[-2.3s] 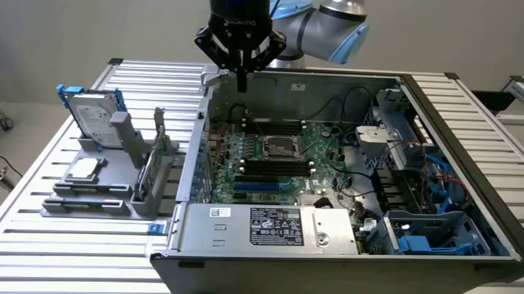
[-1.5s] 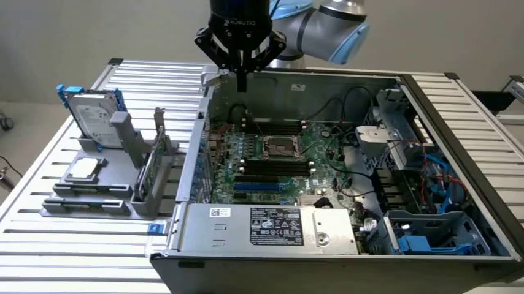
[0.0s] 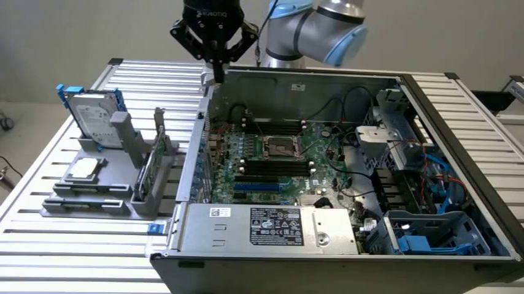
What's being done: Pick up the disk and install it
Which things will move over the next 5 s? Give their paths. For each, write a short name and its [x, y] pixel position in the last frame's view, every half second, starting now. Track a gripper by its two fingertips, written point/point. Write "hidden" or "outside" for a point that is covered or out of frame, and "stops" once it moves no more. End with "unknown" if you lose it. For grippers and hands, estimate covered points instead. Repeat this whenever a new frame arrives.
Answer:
black robot gripper: [218, 82]/[222, 82] [204, 80]/[209, 80] [191, 78]/[195, 78] [178, 77]/[182, 77] [165, 75]/[169, 75] [152, 74]/[156, 74] [140, 73]/[144, 73] [127, 71]/[131, 72] [115, 70]/[119, 70] [102, 68]/[106, 69] [91, 67]/[95, 68]

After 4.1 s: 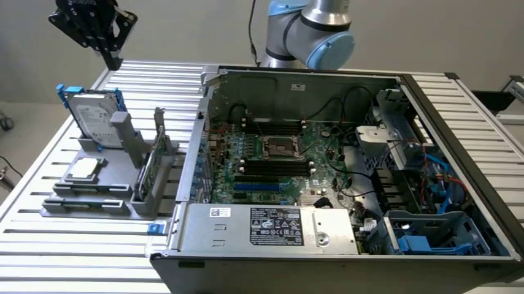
black robot gripper: [112, 69]/[116, 70] [100, 68]/[104, 69] [89, 67]/[92, 67] [77, 65]/[81, 66] [68, 65]/[71, 65] stops

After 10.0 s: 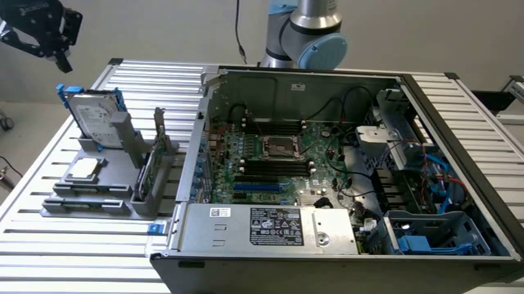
black robot gripper: [65, 73]/[70, 71] [65, 73]/[70, 71] [65, 73]/[70, 72] [65, 74]/[69, 72] [65, 74]/[69, 72] [65, 74]/[69, 72] [65, 74]/[69, 72] [65, 75]/[69, 72] [65, 77]/[71, 71] [65, 80]/[73, 70] [66, 85]/[75, 73]

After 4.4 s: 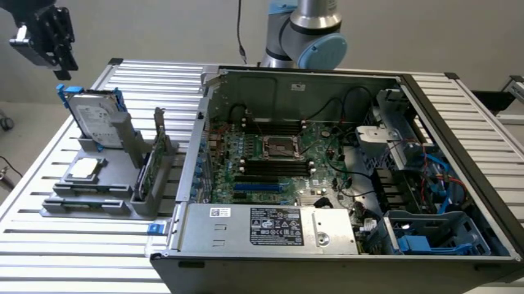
black robot gripper: [65, 79]/[73, 69] [66, 84]/[75, 73] [67, 89]/[77, 76] [69, 94]/[79, 79] [70, 99]/[81, 83] [72, 103]/[83, 87] [73, 107]/[84, 90] [75, 110]/[86, 93] stops

